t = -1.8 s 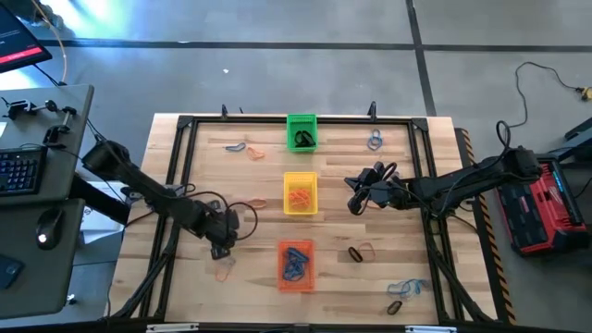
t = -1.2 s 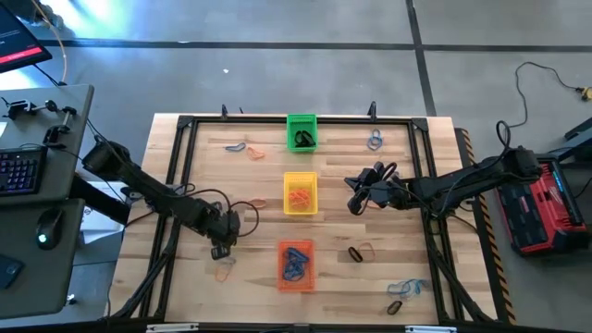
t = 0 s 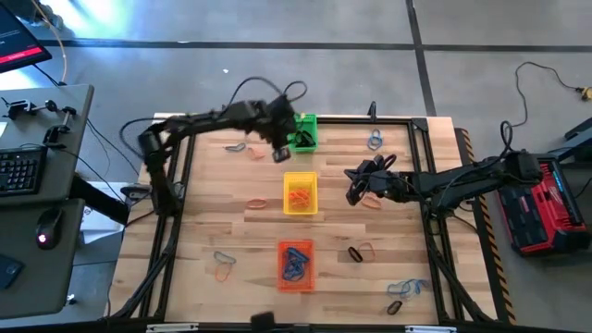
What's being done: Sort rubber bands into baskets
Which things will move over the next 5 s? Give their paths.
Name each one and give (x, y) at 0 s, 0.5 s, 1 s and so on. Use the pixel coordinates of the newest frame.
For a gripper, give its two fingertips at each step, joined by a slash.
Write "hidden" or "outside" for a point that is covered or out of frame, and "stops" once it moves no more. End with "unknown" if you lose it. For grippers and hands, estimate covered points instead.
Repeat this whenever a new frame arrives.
robot's left gripper: (286, 143)/(286, 143) (298, 133)/(298, 133) (299, 134)/(300, 137) (316, 138)/(316, 144) (322, 133)/(323, 136) (326, 138)/(327, 140) (300, 145)/(300, 147) (277, 161)/(278, 162) (274, 166)/(275, 167) (277, 170)/(277, 171) (270, 172)/(270, 172)
robot's right gripper: (345, 171)/(345, 171) (345, 169)/(345, 169) (345, 169)/(345, 169) (345, 169)/(345, 169) (345, 169)/(345, 169) (345, 168)/(345, 168) (345, 168)/(345, 168) (346, 166)/(346, 166) (354, 146)/(356, 145) (369, 134)/(375, 134) (370, 131)/(379, 130)

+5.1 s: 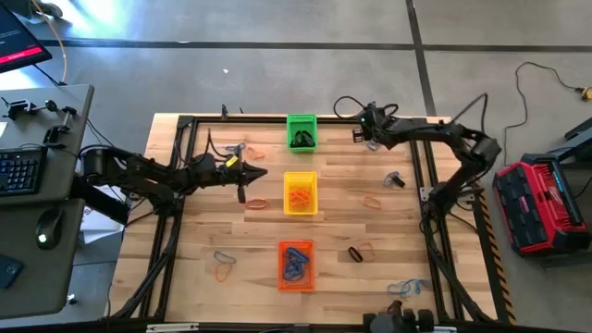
blue rubber band: (375, 139) (375, 139) hidden hidden hidden hidden hidden (294, 257) stops
robot's right gripper: (370, 131)/(378, 130) (372, 134)/(379, 134) (372, 129)/(372, 129) (344, 140)/(344, 140) (313, 204)/(313, 204) (305, 249)/(305, 249) (300, 265)/(300, 265) (297, 262)/(297, 258) (317, 247)/(319, 242) (359, 254)/(363, 249) (382, 282)/(385, 274)

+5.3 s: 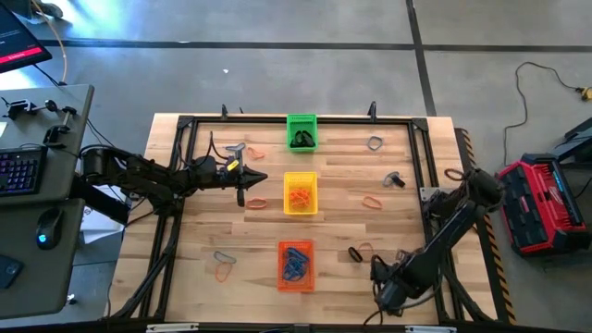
robot's left gripper: (268, 177)/(268, 177) (268, 176)/(268, 176) (268, 177)/(268, 177) (268, 177)/(268, 177) (268, 177)/(268, 177) (268, 177)/(268, 177) (268, 177)/(268, 177) (268, 178)/(268, 178) (268, 183)/(268, 183) (266, 190)/(266, 190) (261, 199)/(261, 200)
robot's right gripper: (393, 292)/(396, 283) (394, 294)/(396, 284) (394, 291)/(395, 286) (383, 289)/(383, 289) (333, 271)/(333, 271) (300, 258)/(300, 258) (297, 260)/(297, 260) (298, 267)/(297, 262) (307, 251)/(307, 250) (310, 232)/(310, 232) (323, 219)/(323, 219)

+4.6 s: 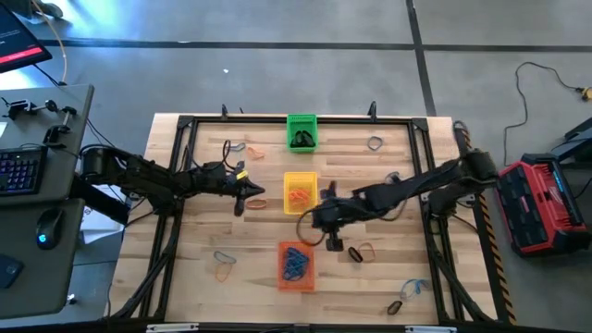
orange rubber band: (256, 203) (256, 203) (256, 203) (260, 201) (277, 191) (290, 190) (300, 196) stops
robot's left gripper: (265, 191)/(265, 191) (260, 201)/(260, 204) (252, 198)/(252, 206) (252, 198)/(252, 200) (276, 188)/(276, 188) (290, 187)/(290, 187) (305, 196)/(305, 196) (303, 199)/(303, 200) (301, 191)/(301, 199) (298, 185)/(298, 193) (286, 186)/(286, 188)
robot's right gripper: (313, 228)/(313, 228) (323, 220)/(323, 220) (324, 223)/(324, 223) (324, 222)/(324, 222) (324, 222)/(324, 222) (324, 222)/(324, 222) (324, 222)/(324, 222) (325, 222)/(325, 222) (325, 222)/(325, 222) (325, 222)/(325, 222) (324, 216)/(324, 216)

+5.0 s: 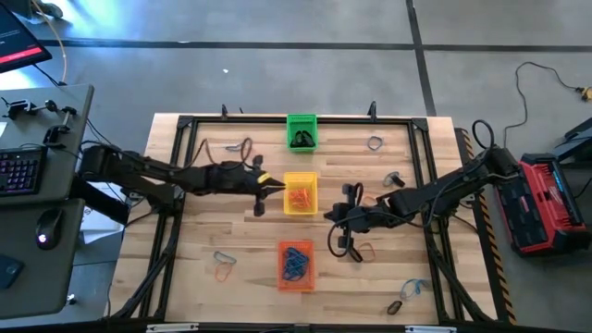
grey-blue rubber band: (391, 179) (391, 179) (391, 179) hidden hidden hidden hidden hidden hidden (363, 178) (363, 178)
robot's right gripper: (324, 216)/(324, 216) (334, 229)/(334, 228) (365, 220)/(370, 214) (386, 191)/(394, 189) (383, 180)/(390, 178) (381, 180)/(382, 180) (368, 180)/(369, 179) (365, 187)/(370, 184) (354, 191)/(355, 191) (326, 219)/(326, 219) (304, 260)/(304, 260)

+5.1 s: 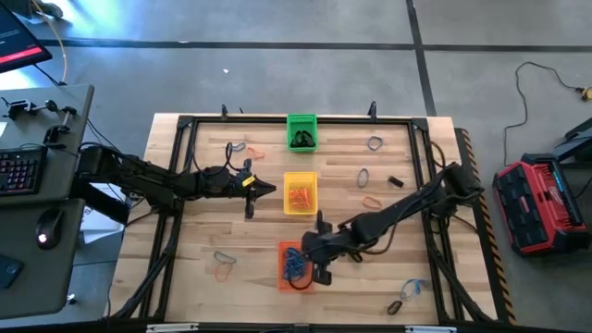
grey-blue rubber band: (363, 178) (363, 178) hidden hidden hidden hidden hidden hidden hidden hidden (297, 257)
robot's right gripper: (305, 258)/(305, 258) (351, 203)/(351, 203) (358, 185)/(358, 185) (357, 186)/(361, 182) (358, 187)/(358, 186) (352, 193)/(352, 192) (351, 193)/(355, 187) (347, 194)/(348, 194) (322, 234)/(322, 234) (310, 257)/(310, 257) (299, 262)/(299, 262)

